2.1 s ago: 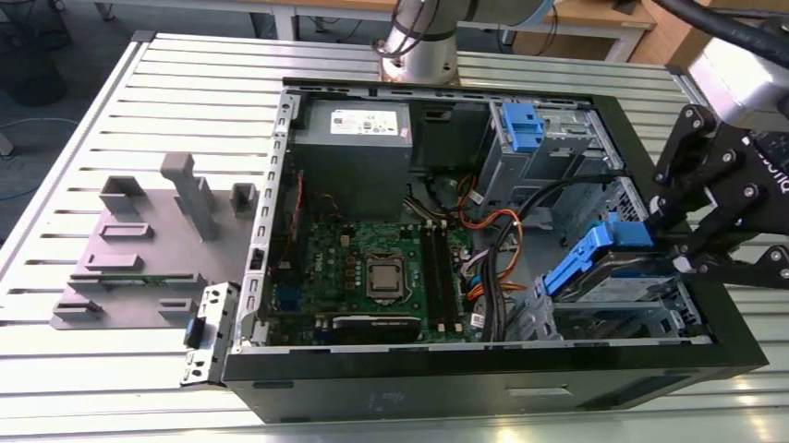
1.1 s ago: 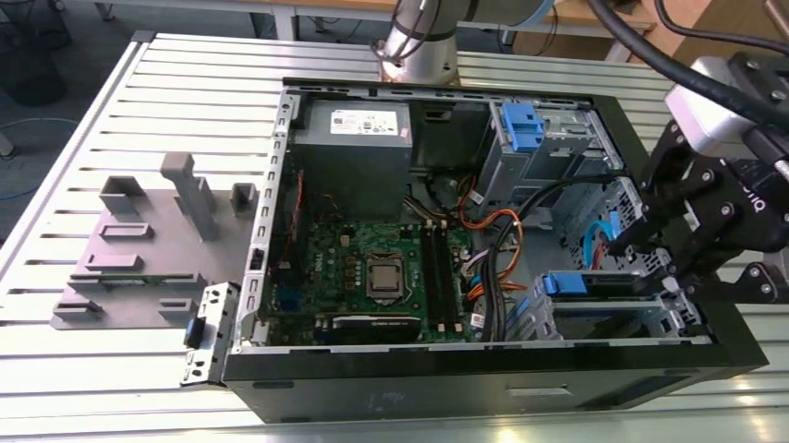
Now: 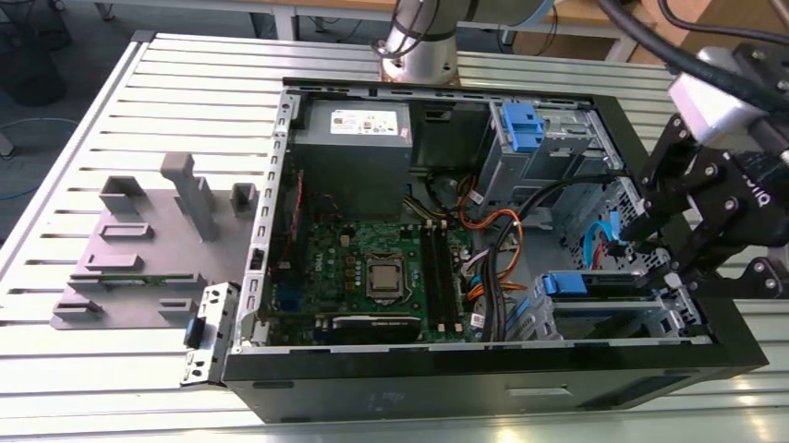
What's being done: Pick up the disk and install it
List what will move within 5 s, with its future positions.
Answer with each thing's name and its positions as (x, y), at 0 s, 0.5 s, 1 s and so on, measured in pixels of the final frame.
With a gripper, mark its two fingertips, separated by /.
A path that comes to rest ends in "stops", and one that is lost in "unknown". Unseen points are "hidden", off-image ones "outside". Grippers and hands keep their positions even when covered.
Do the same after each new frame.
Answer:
gripper: (633, 237)/(651, 281) (635, 235)/(653, 279) (636, 234)/(654, 278) (636, 234)/(655, 278) (635, 232)/(653, 275) (630, 228)/(647, 271) (627, 228)/(644, 270) stops

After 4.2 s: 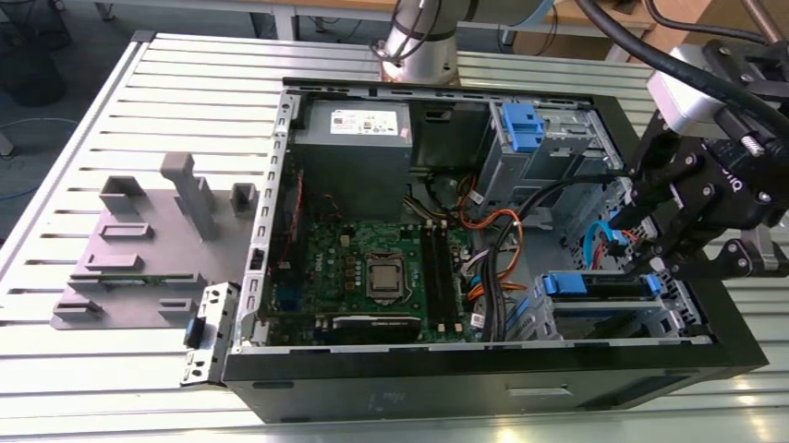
gripper: (621, 227)/(638, 267) (623, 226)/(639, 266) (622, 229)/(638, 269) (621, 231)/(636, 271) (622, 233)/(638, 272) (620, 235)/(635, 274) (619, 237)/(634, 276) (617, 239)/(631, 278) (617, 239)/(631, 278) (618, 245)/(629, 273) (621, 255)/(624, 263)

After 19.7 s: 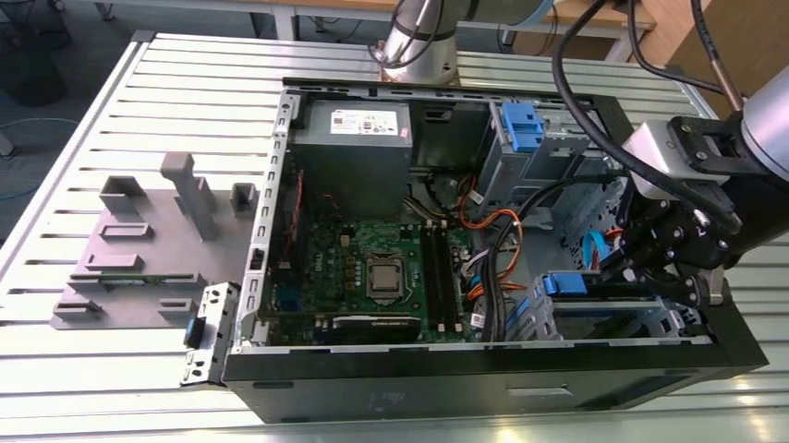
gripper: (613, 270)/(615, 276) (612, 270)/(614, 276) (611, 271)/(613, 277) (610, 269)/(614, 279) (609, 264)/(616, 284) (615, 259)/(622, 278) (622, 252)/(629, 272) (624, 251)/(631, 271) (630, 250)/(637, 270) stops

